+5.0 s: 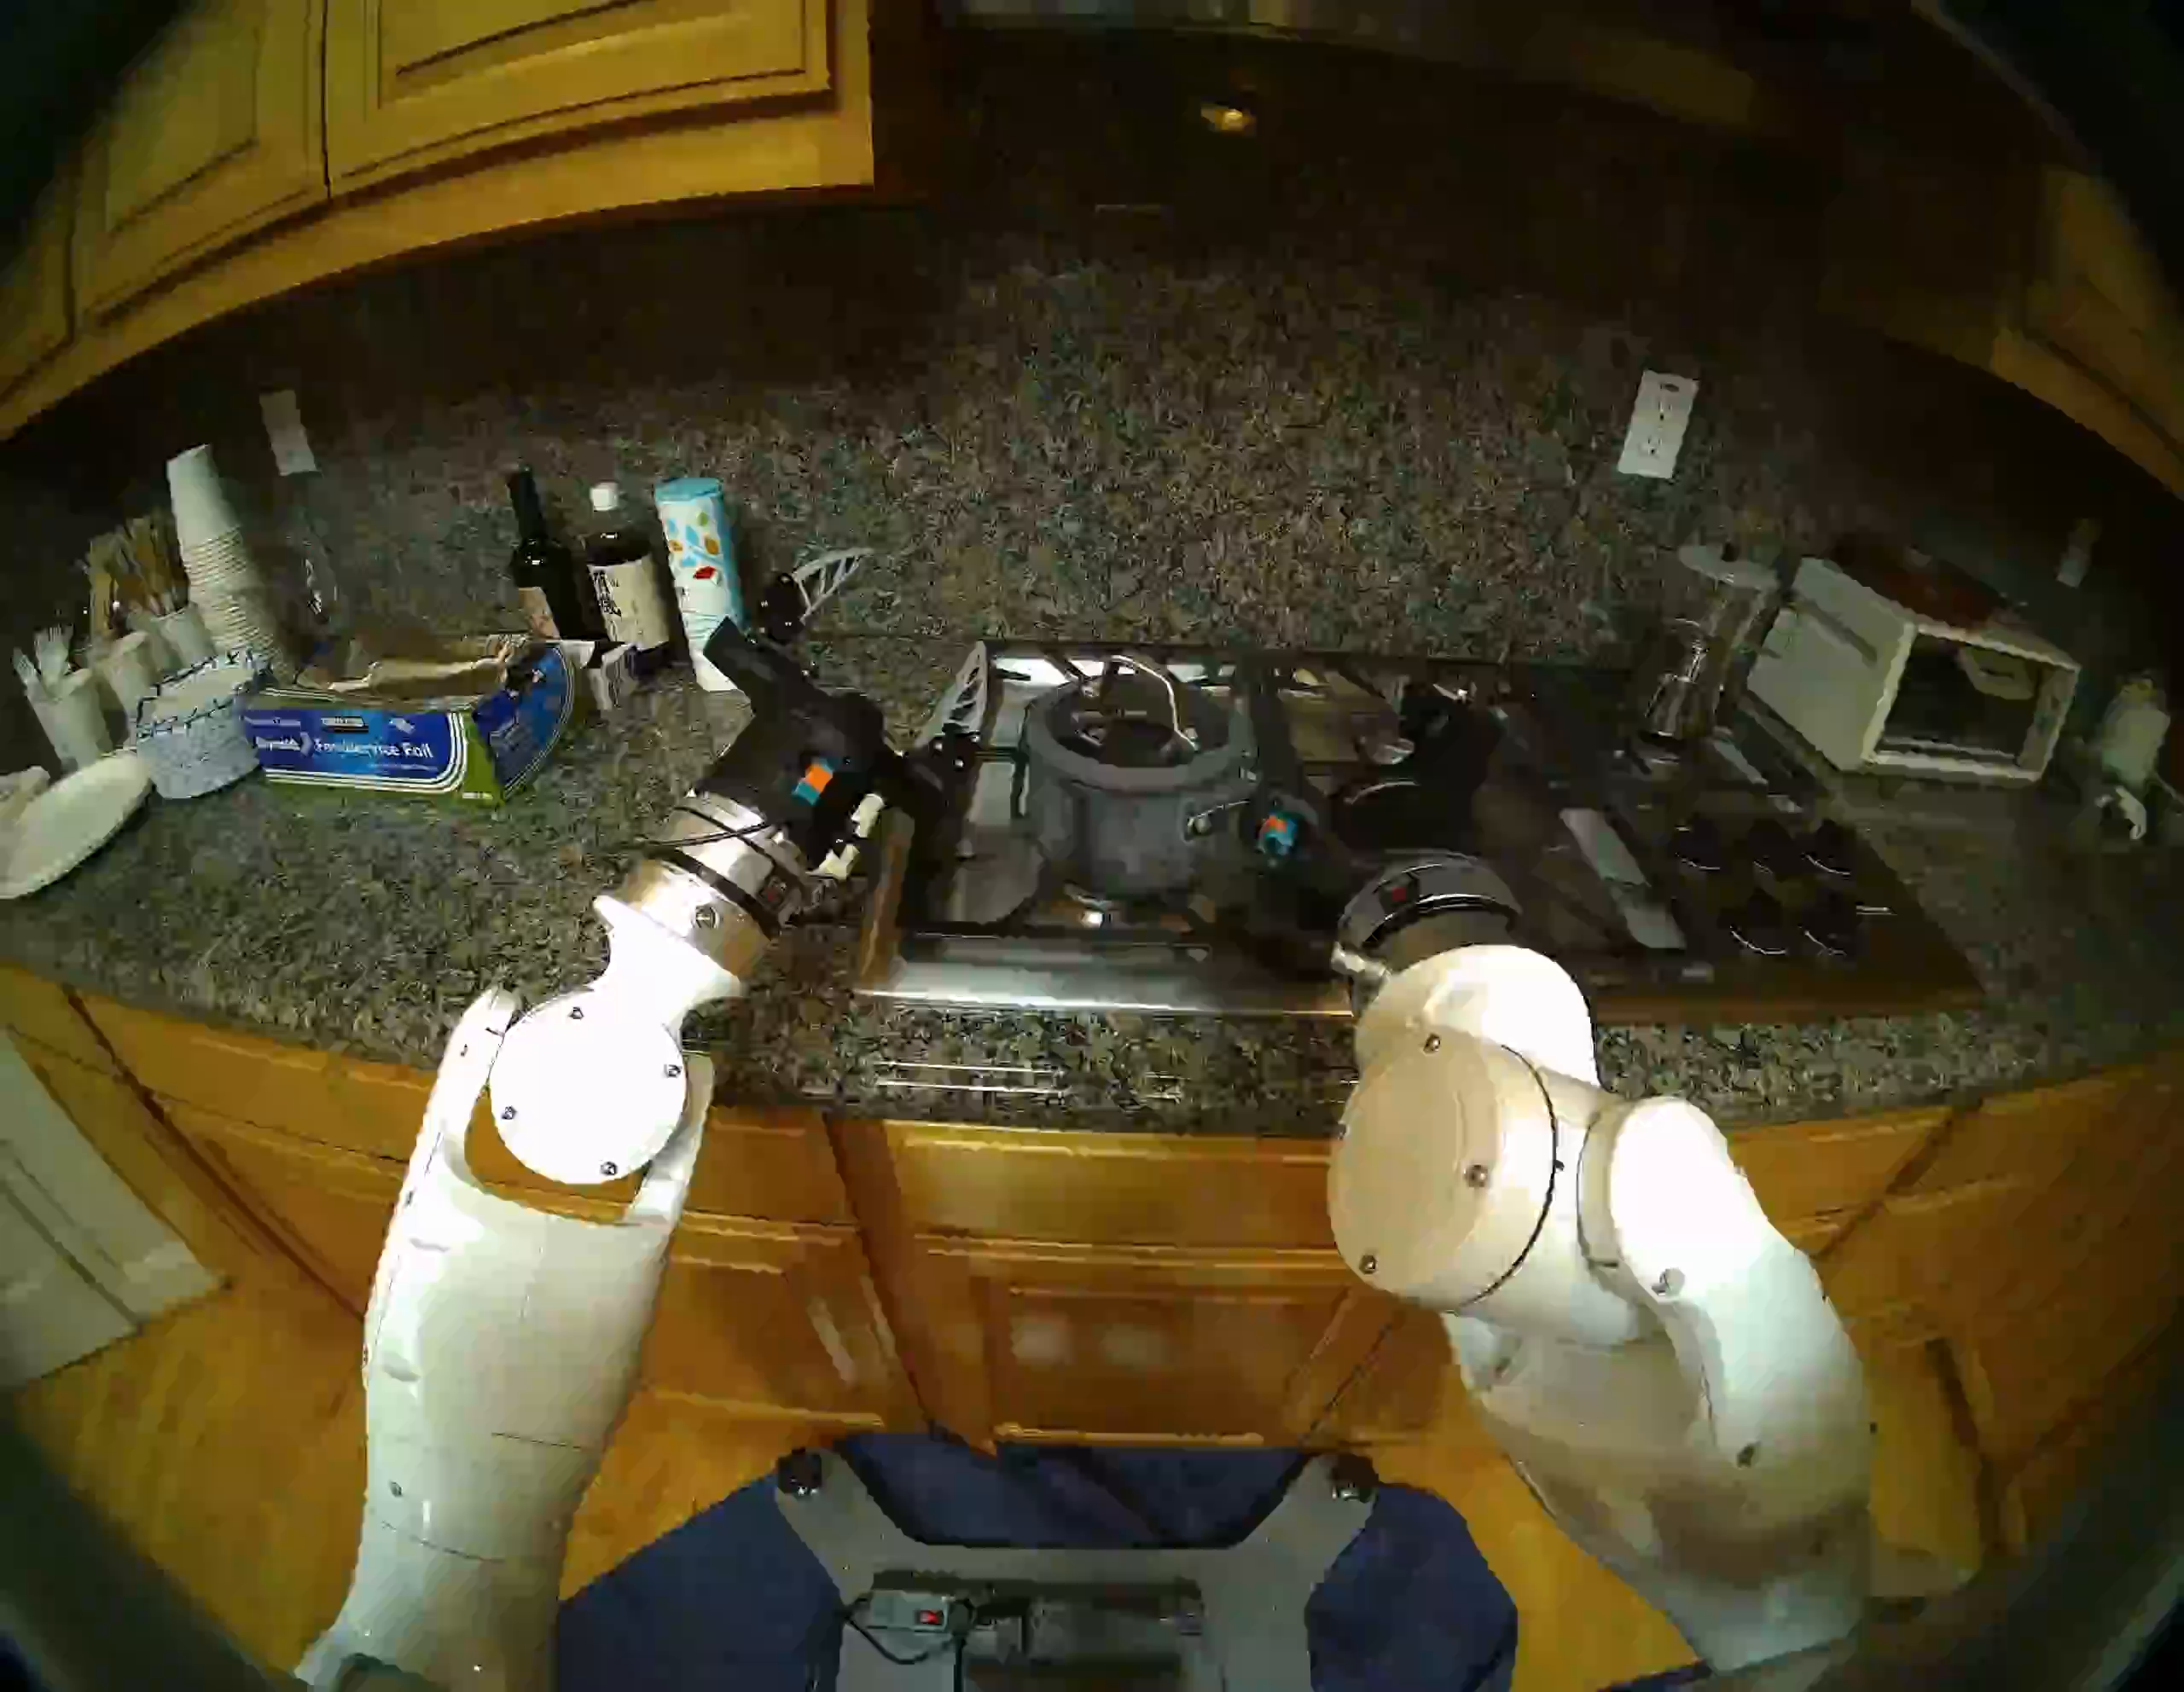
robot's left gripper: [836, 596]/[945, 688] [839, 590]/[947, 683] [838, 585]/[949, 677] [856, 574]/[962, 667] [875, 548]/[964, 653] [918, 547]/[984, 664] [970, 557]/[1015, 681] [1013, 568]/[1042, 689] [1054, 559]/[1070, 682] [1097, 573]/[1096, 693] [1110, 570]/[1099, 686]

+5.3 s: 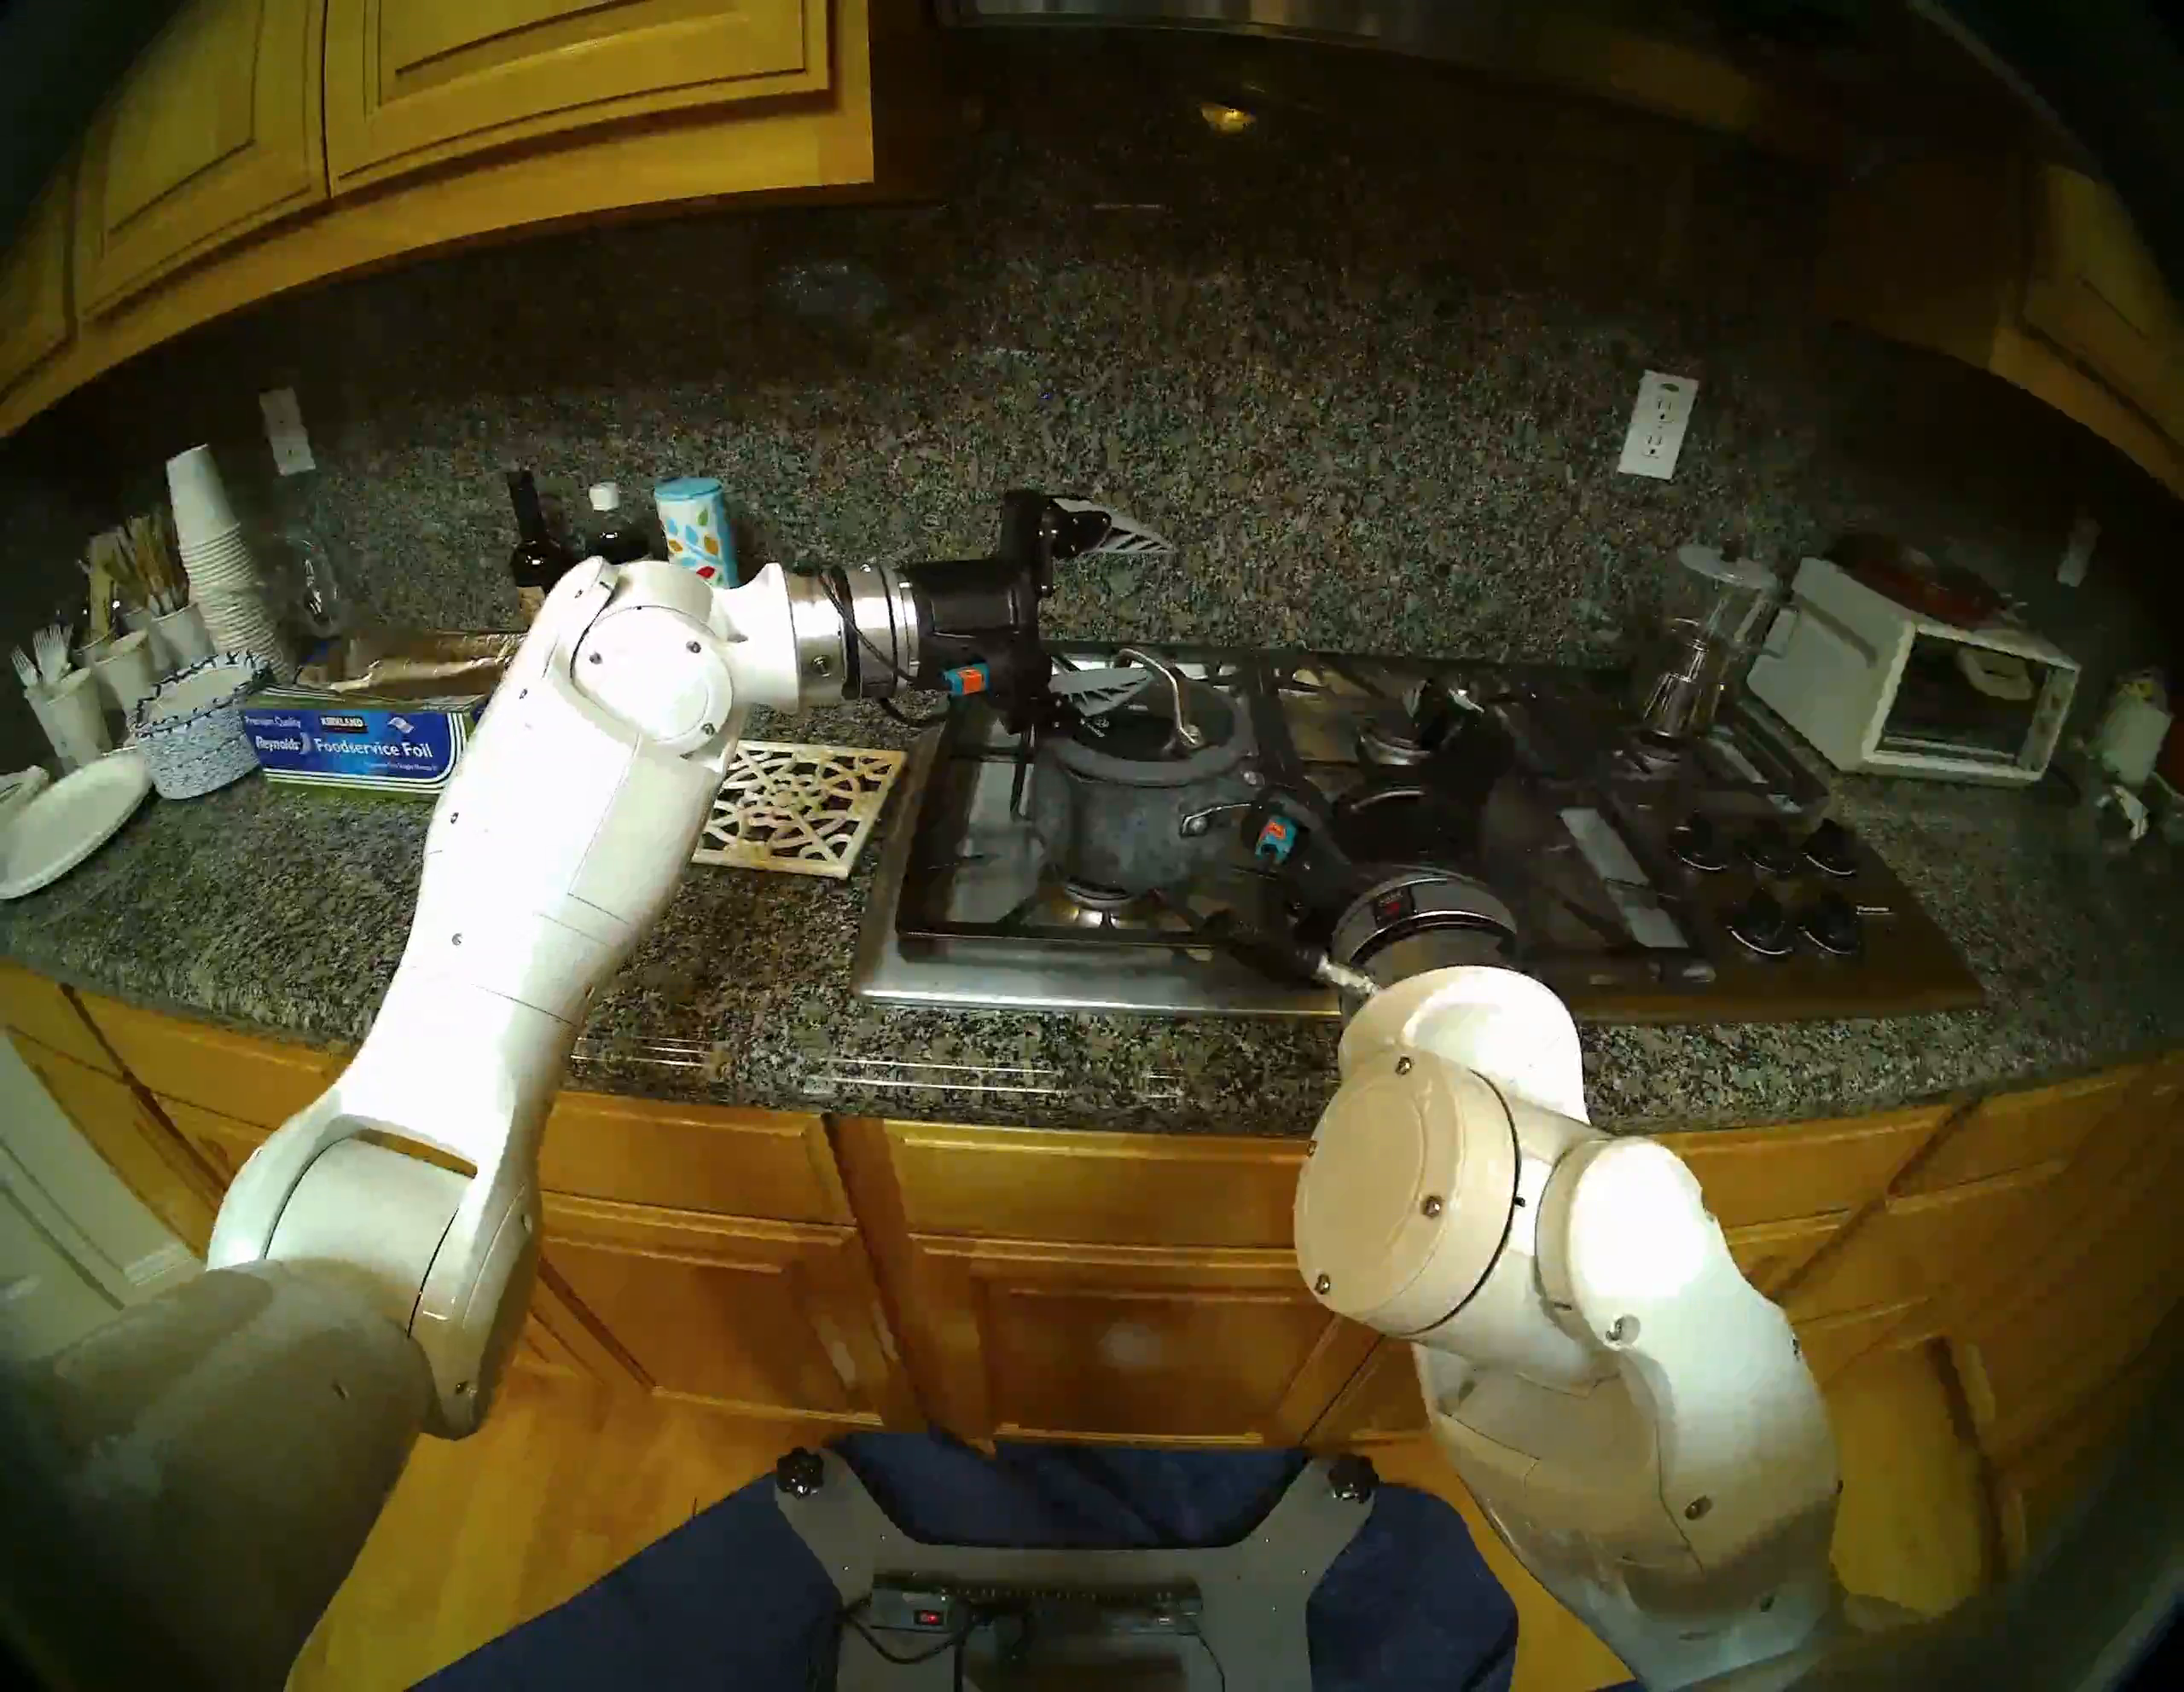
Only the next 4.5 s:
pot lid with metal handle: [1136, 720] [1172, 701] [1175, 696] [1133, 660] [1052, 643] [964, 632] [880, 641] [818, 674] [792, 727] [788, 765]
robot's left gripper: [1120, 548]/[1107, 666] [1154, 556]/[1129, 671] [1146, 622]/[1145, 626] [1098, 587]/[1098, 591] [1024, 559]/[1024, 563] [927, 550]/[927, 555] [823, 567]/[823, 571] [766, 600]/[766, 604] [737, 658]/[737, 662] [732, 711]/[732, 715]

